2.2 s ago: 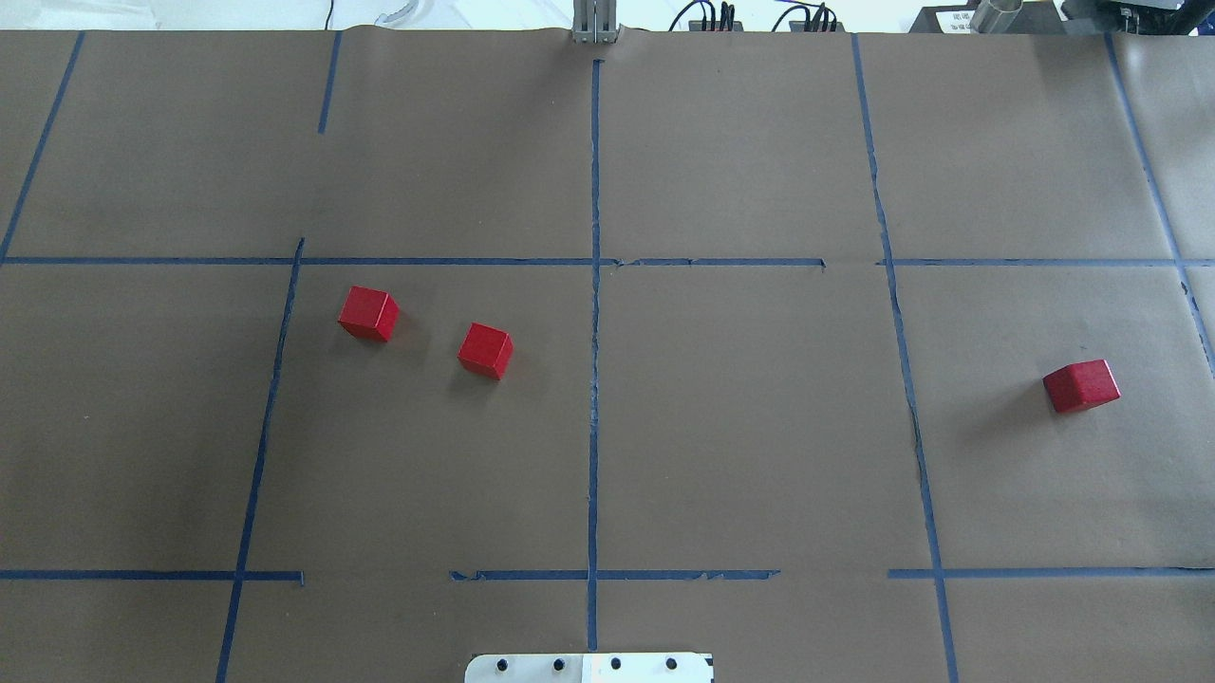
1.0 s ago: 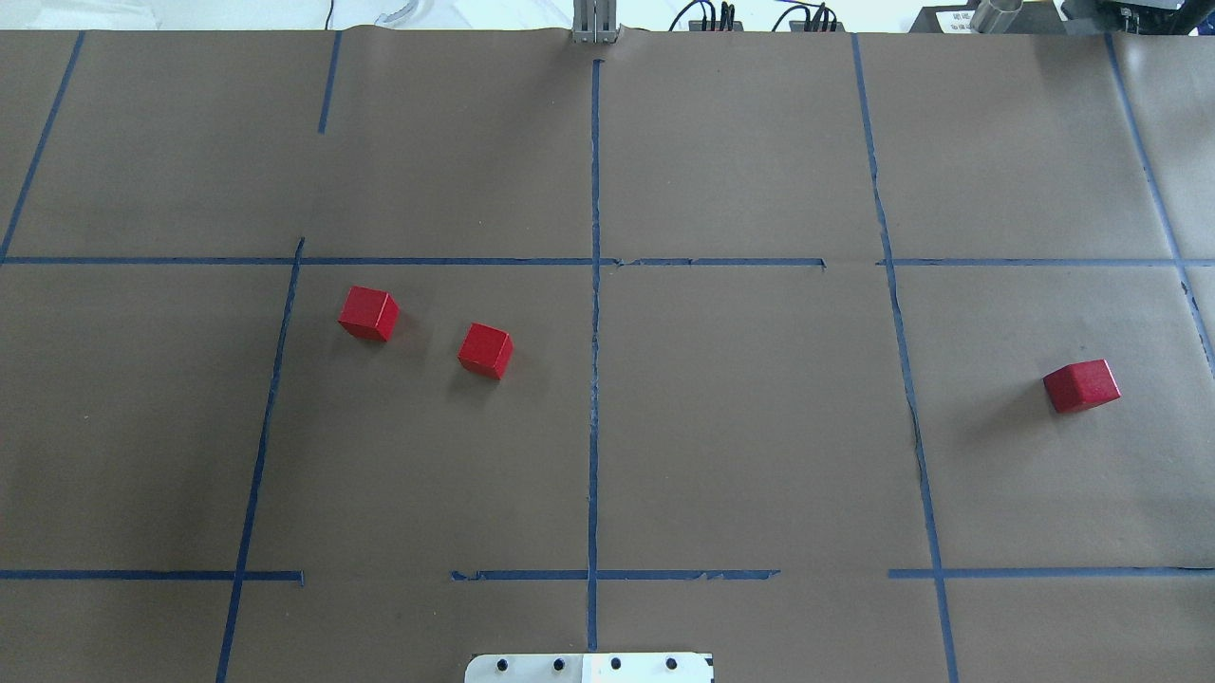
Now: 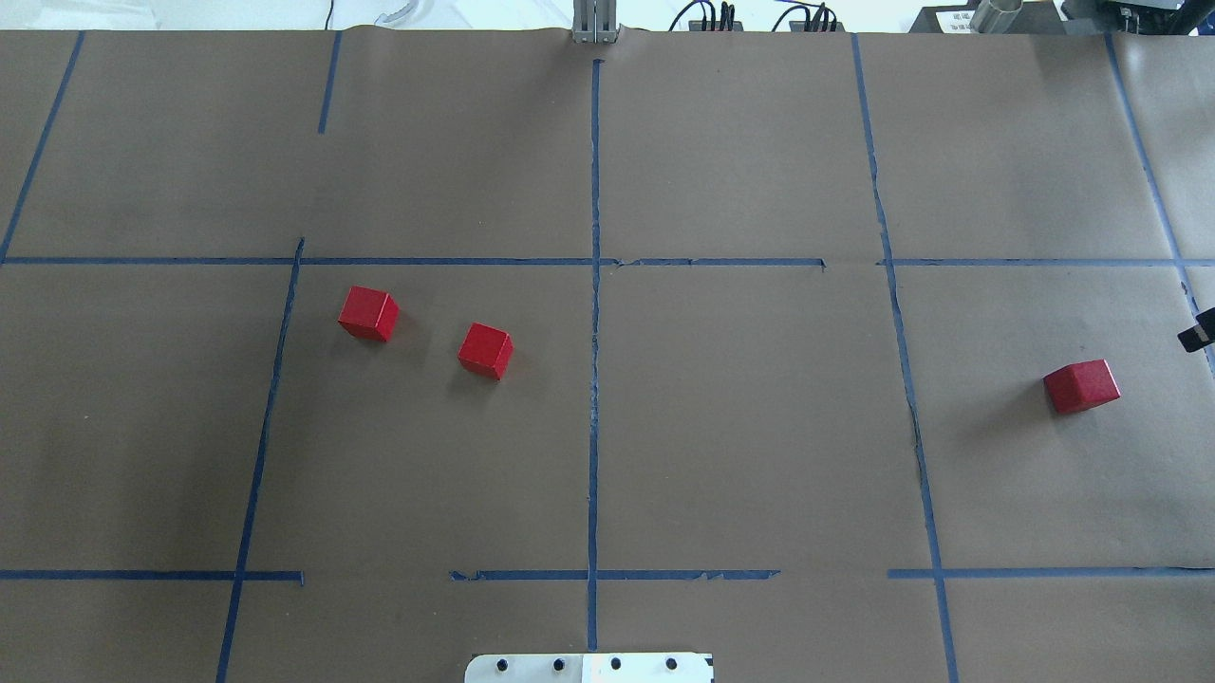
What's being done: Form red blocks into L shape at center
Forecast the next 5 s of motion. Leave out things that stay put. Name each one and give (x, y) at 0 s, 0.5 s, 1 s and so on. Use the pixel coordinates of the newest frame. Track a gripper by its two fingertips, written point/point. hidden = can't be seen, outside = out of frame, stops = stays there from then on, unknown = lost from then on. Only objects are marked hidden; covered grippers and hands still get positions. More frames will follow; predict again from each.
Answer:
red block: (1080, 387) (1080, 387) (1080, 387) (1080, 387) (1080, 387) (1075, 385) (1034, 371) (852, 369) (675, 376) (597, 382) (582, 390)
robot's right gripper: (1184, 345)/outside (1111, 359)/(1177, 347) (1072, 380)/(1142, 374) (1063, 381)/(1130, 375) (1047, 381)/(1110, 380) (1051, 382)/(1110, 381) (1029, 369)/(1067, 367) (841, 353)/(882, 353) (641, 368)/(684, 373) (568, 372)/(610, 379) (561, 382)/(603, 389)

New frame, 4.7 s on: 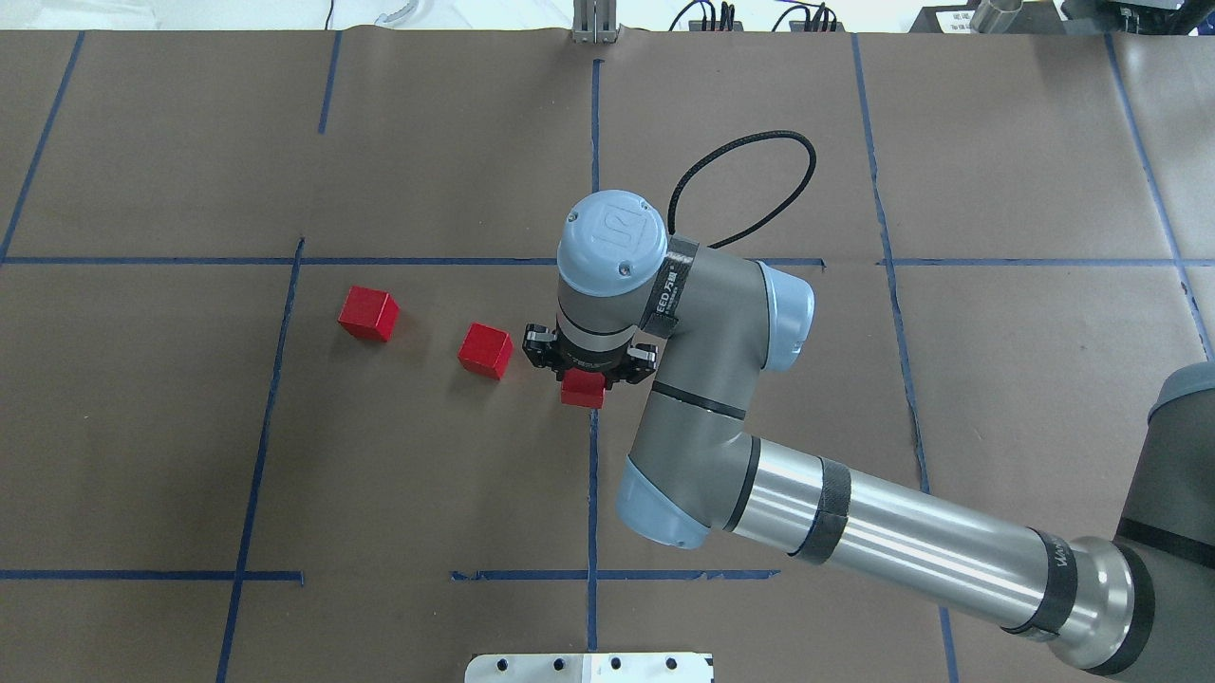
robot's left gripper: outside outside outside outside outside outside/(33, 210) (231, 273)/(305, 276) (379, 336)/(447, 352) (424, 337)/(490, 357) (444, 335)/(508, 354) (460, 342)/(511, 358)
robot's right gripper: (564, 375)/(606, 382) (562, 383)/(603, 390) (567, 386)/(608, 392) (564, 386)/(618, 394) (557, 370)/(630, 381) (637, 318)/(715, 338) (751, 315)/(829, 335) (799, 338)/(877, 355) (802, 344)/(880, 360) (795, 350)/(873, 365) (791, 355)/(868, 370)

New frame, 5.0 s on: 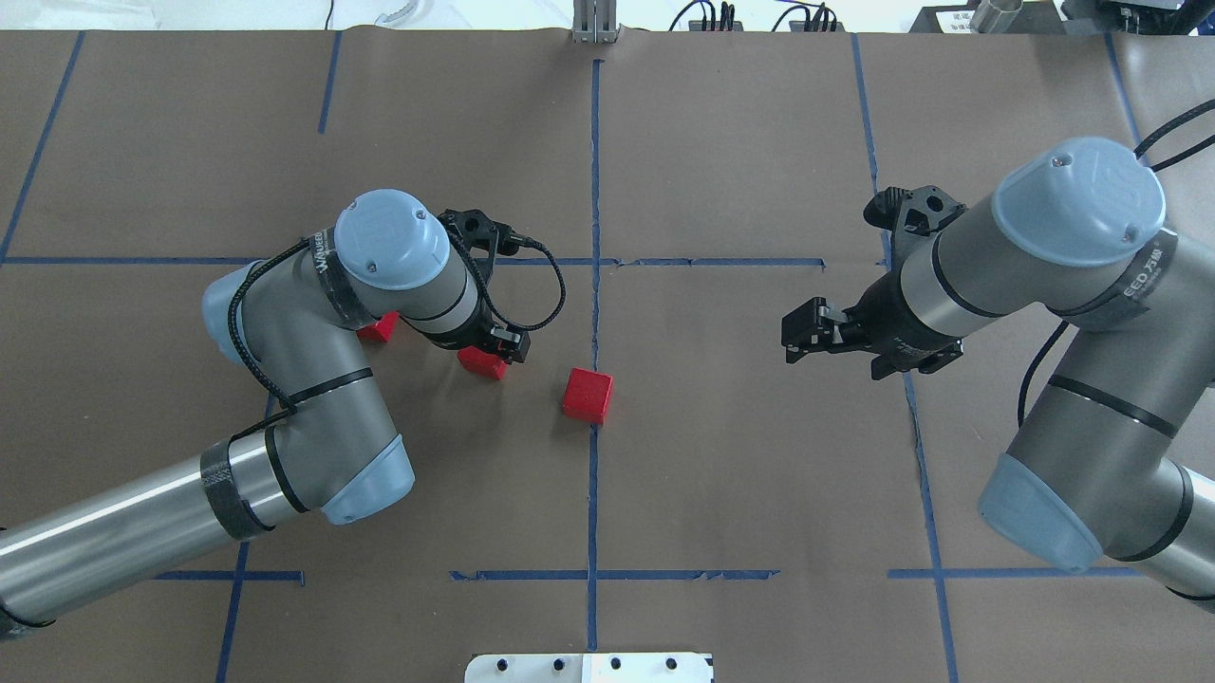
red block: (486, 351) (517, 329) (544, 312) (563, 318) (584, 348) (583, 351) stops
robot's left gripper: (459, 342)/(511, 358) (485, 335)/(523, 346) (533, 304)/(573, 310) (566, 330)/(607, 333) (566, 343)/(607, 345) (566, 349)/(607, 351) (570, 358)/(611, 360) (570, 359)/(611, 361) (559, 356)/(625, 360) (534, 330)/(607, 332) (417, 285)/(489, 296)

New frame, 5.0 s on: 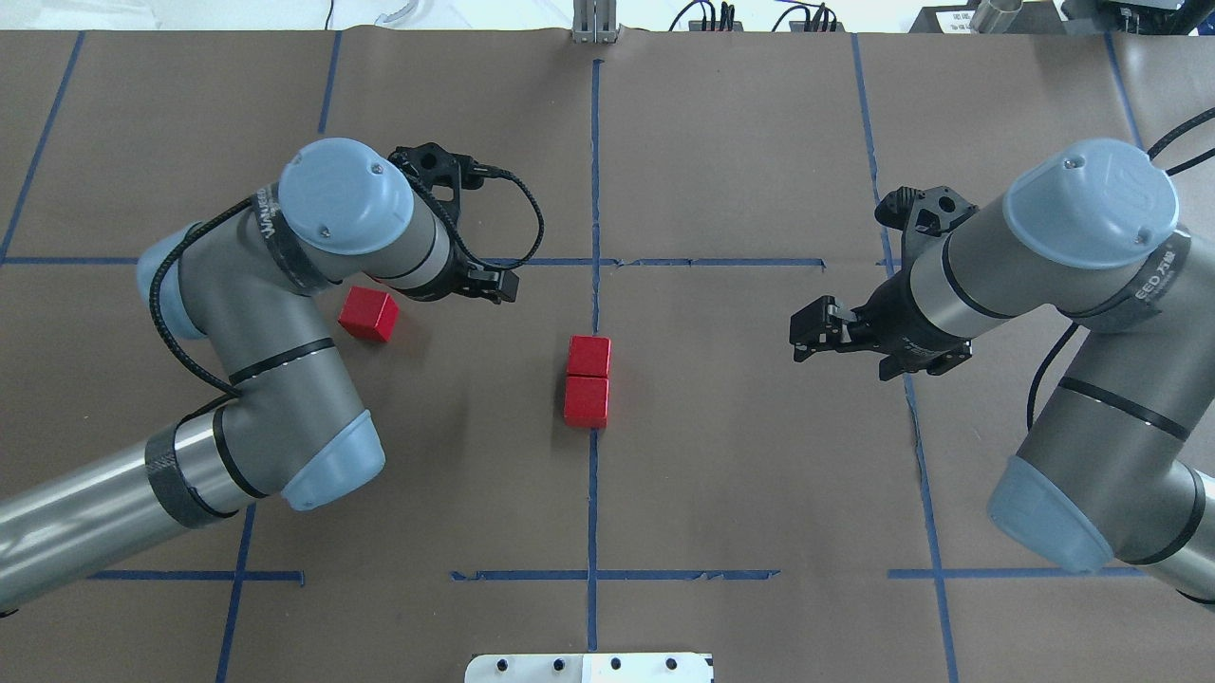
red block: (368, 315) (368, 315) (368, 315) (368, 315) (368, 315) (368, 315) (368, 315) (369, 315) (392, 299) (435, 287) (466, 312)
robot's left gripper: (418, 286)/(491, 297) (345, 272)/(415, 283) (328, 277)/(395, 286) (329, 291)/(395, 300) (339, 314)/(404, 324) (344, 310)/(400, 320) (344, 304)/(400, 314) (345, 308)/(397, 317) (369, 297)/(409, 300) (434, 285)/(473, 267) (484, 327)/(512, 294)

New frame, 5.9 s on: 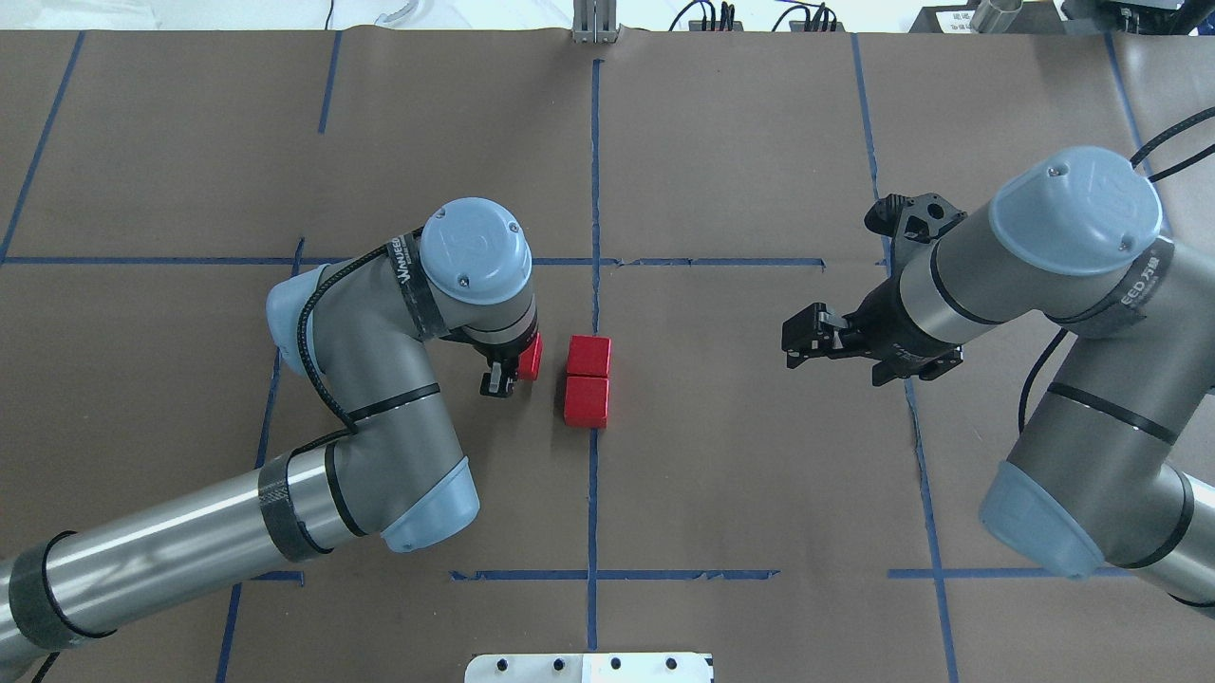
red block: (518, 355) (534, 363) (544, 362) stops
robot's left gripper: (510, 374)/(518, 334) (528, 388)/(531, 347) (539, 386)/(540, 346) (544, 384)/(544, 344) (543, 383)/(543, 343) (544, 385)/(545, 343) (549, 394)/(552, 326) (540, 381)/(558, 311) (427, 378)/(479, 311) (249, 354)/(329, 312) (5, 285)/(103, 273)
robot's right gripper: (791, 360)/(869, 376) (793, 361)/(871, 377) (795, 362)/(872, 378) (795, 362)/(872, 378) (794, 362)/(871, 378) (794, 362)/(871, 378) (793, 362)/(870, 378) (793, 360)/(870, 376) (828, 317)/(905, 336) (928, 260)/(1004, 279) (1061, 247)/(1137, 259)

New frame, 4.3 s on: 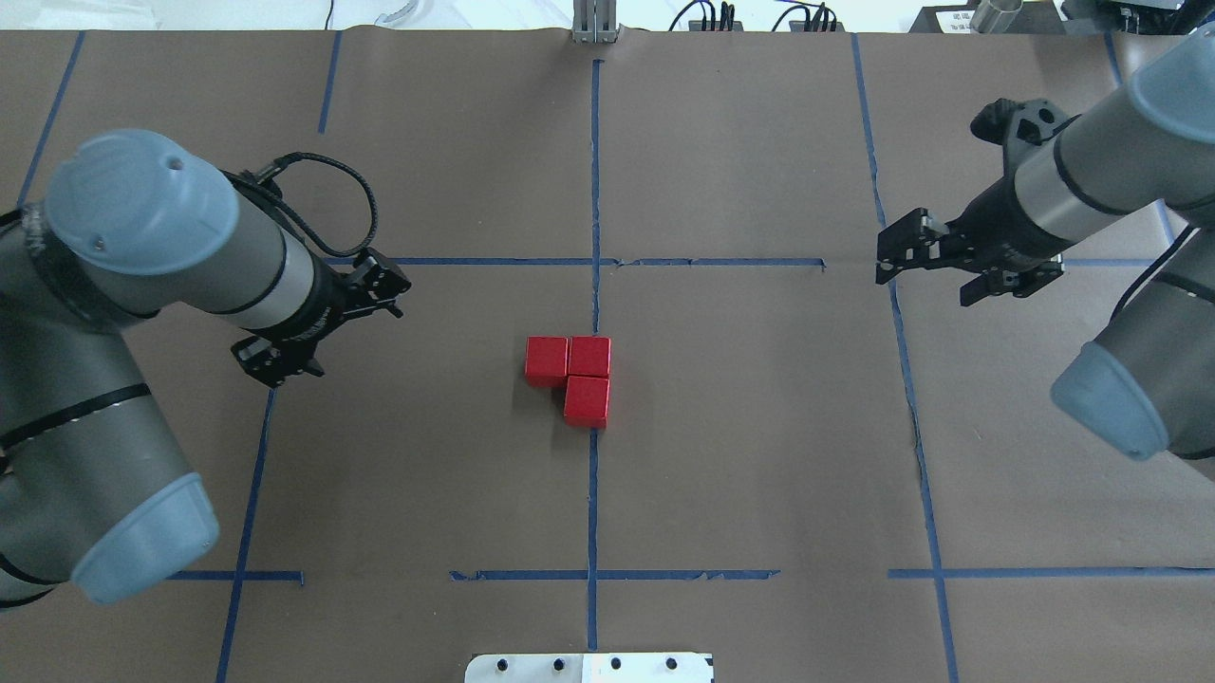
robot's left gripper: (322, 367)/(394, 314) (96, 320)/(189, 296) outside outside outside outside outside outside outside stops
robot's right gripper: (880, 279)/(957, 298) (1009, 253)/(1085, 268) (1136, 232)/(1213, 239) outside outside outside outside stops

